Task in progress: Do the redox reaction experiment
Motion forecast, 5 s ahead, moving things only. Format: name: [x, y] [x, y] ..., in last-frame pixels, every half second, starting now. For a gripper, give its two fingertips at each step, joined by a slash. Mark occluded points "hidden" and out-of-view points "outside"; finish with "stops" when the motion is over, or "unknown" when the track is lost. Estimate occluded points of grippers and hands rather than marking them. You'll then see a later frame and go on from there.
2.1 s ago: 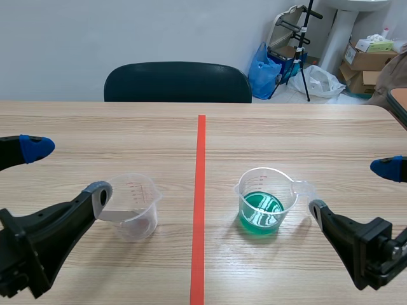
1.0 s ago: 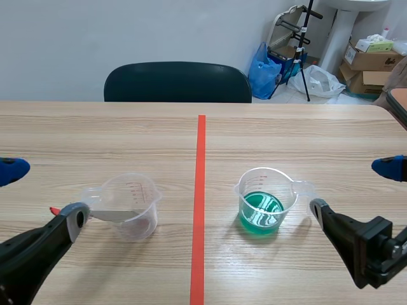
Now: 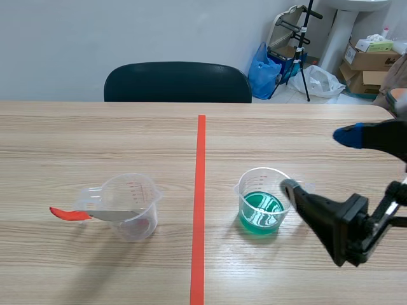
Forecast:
metal strip with red tab: [107, 215] [107, 215] [107, 215] [108, 213] [111, 208] [114, 202] [118, 193] [115, 165] [108, 124] [108, 109] [103, 113]
robot's right gripper: [288, 183]/[335, 136] [209, 205]/[247, 136] [161, 236]/[194, 166] [89, 241]/[127, 167] [68, 212]/[109, 145] [87, 176]/[104, 151] [95, 162]/[96, 161] [92, 125]/[93, 124] [78, 63]/[79, 62] [77, 45]/[78, 44] [72, 45]/[74, 44]

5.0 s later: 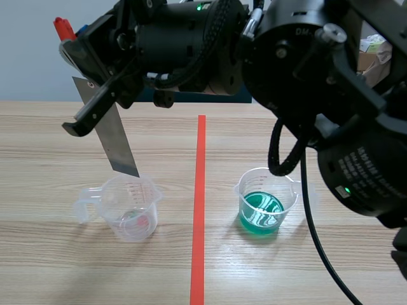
metal strip with red tab: [103, 113] [103, 114] [104, 113] [104, 113] [104, 113] [104, 113] [112, 112] [120, 112] [142, 107] [215, 93] [271, 109]
robot's right gripper: [72, 45]/[74, 44] [72, 45]/[74, 44] [72, 45]/[74, 44] [72, 45]/[73, 44] [72, 45]/[73, 44] [72, 45]/[73, 44] [72, 45]/[73, 44] [75, 46]/[76, 46] [115, 48]/[116, 47] [221, 19]/[222, 18] [282, 47]/[282, 46]

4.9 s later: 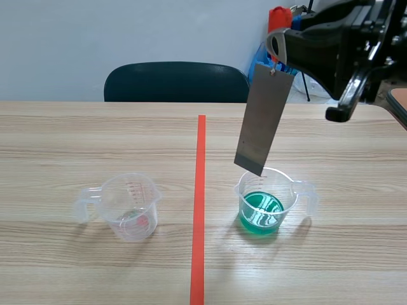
metal strip with red tab: [266, 105] [291, 124] stops
robot's right gripper: [276, 35]/[277, 34] [298, 62]/[299, 61] [298, 61]/[299, 60] [298, 58]/[299, 57] stops

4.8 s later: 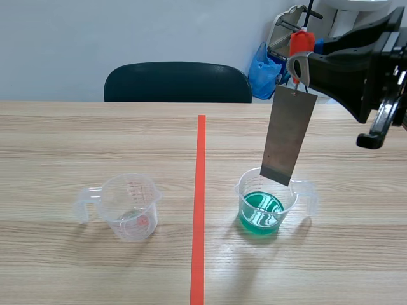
robot's left gripper: outside outside outside [73, 160]/[73, 160] [160, 167]/[160, 167] [221, 156]/[221, 156] [237, 160]/[237, 160] [243, 154]/[243, 154] [242, 154]/[242, 154] [87, 166]/[87, 166] outside

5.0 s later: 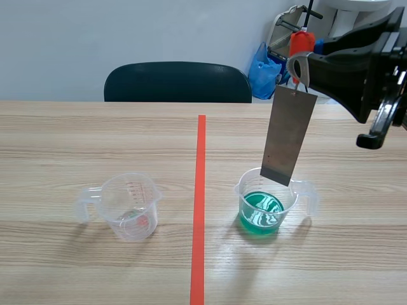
robot's right gripper: [298, 58]/[299, 57] [298, 58]/[299, 57] [298, 59]/[298, 58] [298, 58]/[298, 58] [298, 58]/[298, 58] [298, 58]/[298, 58] [298, 58]/[298, 58] [298, 58]/[298, 58] [298, 58]/[298, 58] [298, 58]/[298, 58] [291, 72]/[292, 71]

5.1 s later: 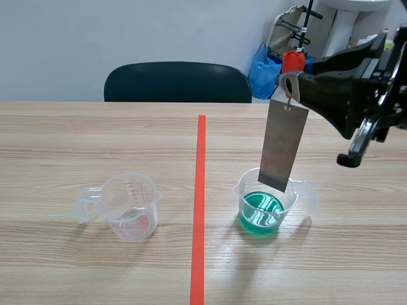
metal strip with red tab: [284, 133] [276, 151] [271, 167] [270, 173] stops
robot's right gripper: [289, 78]/[289, 77] [278, 105]/[278, 104] [272, 131]/[273, 130] [273, 135]/[274, 134] stops

